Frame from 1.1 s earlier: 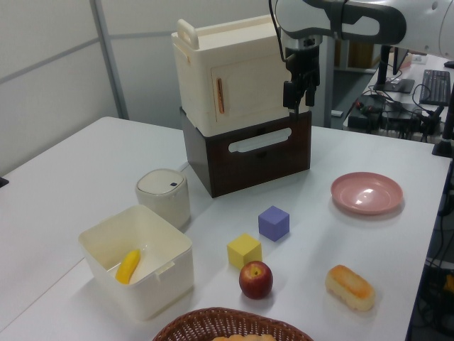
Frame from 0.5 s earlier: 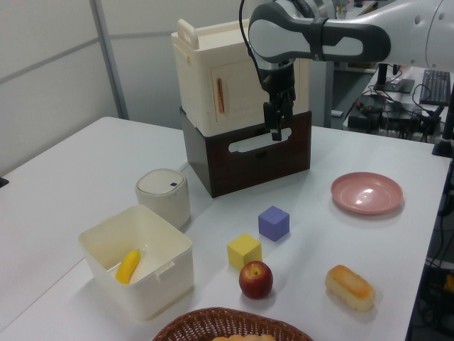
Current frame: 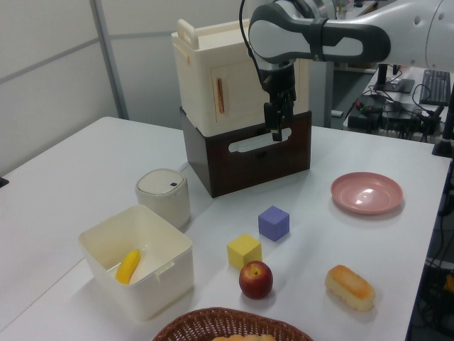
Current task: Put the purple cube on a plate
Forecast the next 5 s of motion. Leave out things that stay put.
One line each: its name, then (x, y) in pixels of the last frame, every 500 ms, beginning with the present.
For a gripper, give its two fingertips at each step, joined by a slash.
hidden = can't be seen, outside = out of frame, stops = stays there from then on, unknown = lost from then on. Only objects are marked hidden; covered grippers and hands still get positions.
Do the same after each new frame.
purple cube: (274, 223) (274, 223) (274, 223) (274, 223) (274, 223) (274, 223) (274, 223) (274, 223) (273, 220) (300, 194) (334, 176)
gripper: (290, 122)/(279, 140) (283, 130)/(273, 148) (272, 139)/(263, 158) (262, 171)/(247, 190) (268, 178)/(251, 197) (285, 186)/(267, 203) (283, 200)/(264, 218) (283, 207)/(265, 224) (278, 211)/(268, 221) (303, 181)/(294, 191) (336, 164)/(330, 173)

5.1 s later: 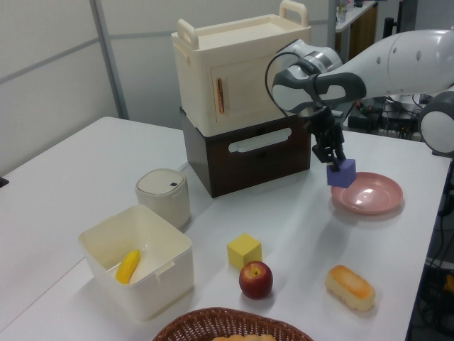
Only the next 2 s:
purple cube: (341, 173) (357, 181) (369, 196) stops
gripper: (342, 162)/(337, 171) (358, 158)/(352, 170) (351, 151)/(342, 169) (316, 135)/(308, 155) (286, 130)/(274, 151)

